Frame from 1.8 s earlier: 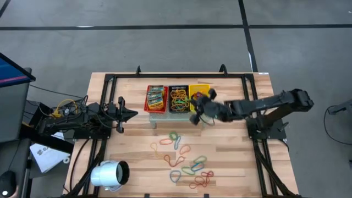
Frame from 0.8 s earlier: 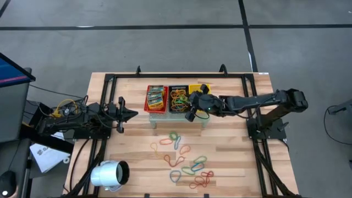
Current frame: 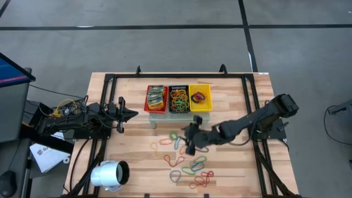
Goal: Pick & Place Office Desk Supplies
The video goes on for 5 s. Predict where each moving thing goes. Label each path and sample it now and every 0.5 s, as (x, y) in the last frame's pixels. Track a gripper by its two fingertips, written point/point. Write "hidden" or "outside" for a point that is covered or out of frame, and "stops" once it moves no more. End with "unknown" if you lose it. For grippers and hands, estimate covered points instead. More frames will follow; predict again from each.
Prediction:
orange rubber band: (185, 150) hidden hidden hidden hidden (186, 142) (185, 119) (183, 96) stops
robot's right gripper: (179, 135)/(181, 128) (189, 154)/(191, 147) (188, 152)/(190, 144) (189, 150)/(190, 146) (191, 151)/(191, 151) (191, 134)/(191, 134) (191, 97)/(191, 97) (185, 96)/(186, 95) (184, 99)/(187, 94) (179, 119)/(182, 112) (168, 145)/(171, 137)

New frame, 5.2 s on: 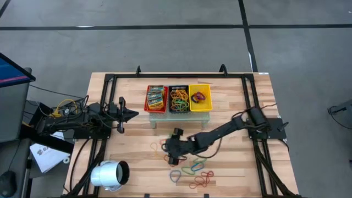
green hair tie: (173, 135) hidden (173, 135) hidden hidden hidden hidden hidden (180, 112) hidden (201, 96)
robot's right gripper: (165, 148)/(166, 141) (165, 146)/(166, 141) (167, 145)/(167, 145) (164, 143)/(164, 143) (172, 142)/(173, 136) (174, 140)/(175, 135) (174, 141)/(174, 140) (171, 140)/(171, 140) (191, 100)/(191, 100) (198, 94)/(199, 93) (194, 103)/(196, 98)

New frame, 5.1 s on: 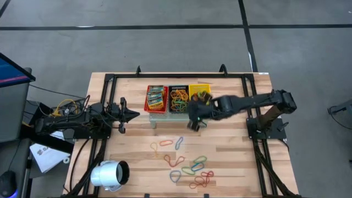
blue rubber band: (179, 143) (179, 143) hidden hidden hidden hidden hidden hidden hidden hidden (175, 100)
robot's right gripper: (189, 112)/(192, 107) (185, 147)/(184, 141) (181, 147)/(179, 138) (177, 148)/(173, 141) (179, 150)/(173, 143) (179, 147)/(173, 142) (182, 148)/(176, 143) (181, 147)/(180, 146) (176, 148)/(176, 148) (176, 141)/(176, 141) (175, 97)/(175, 97)

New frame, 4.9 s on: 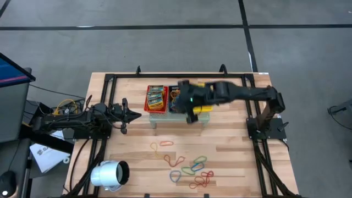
robot's right gripper: (175, 103)/(175, 103) (180, 95)/(180, 95) (183, 97)/(183, 94) (183, 101)/(183, 94) (182, 108)/(181, 101) (181, 114)/(180, 107) (179, 127)/(178, 119) (171, 138)/(170, 131) (173, 145)/(174, 136) (171, 149)/(171, 140) (171, 147)/(171, 139)

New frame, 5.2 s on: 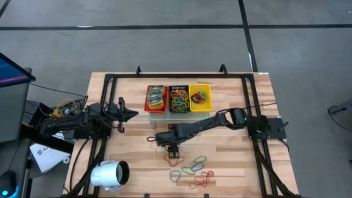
robot's right gripper: (171, 148)/(171, 141) (172, 145)/(172, 144) (173, 145)/(173, 145) (178, 124)/(178, 123) (184, 91)/(184, 91) (186, 93)/(187, 90) (184, 102)/(185, 96) (177, 102)/(178, 96) (178, 107)/(179, 100) (166, 140)/(167, 133) (180, 161)/(178, 154)

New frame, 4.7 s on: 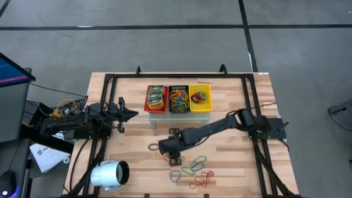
red rubber band: (174, 161) hidden hidden hidden hidden hidden (177, 128) (178, 100) hidden hidden (177, 100)
robot's right gripper: (169, 151)/(169, 145) (177, 165)/(175, 159) (177, 169)/(175, 163) (179, 168)/(177, 162) (179, 160)/(178, 159) (178, 158)/(178, 158) (176, 128)/(176, 128) (180, 92)/(180, 92) (179, 95)/(179, 95) (177, 99)/(179, 96) (178, 101)/(181, 93)

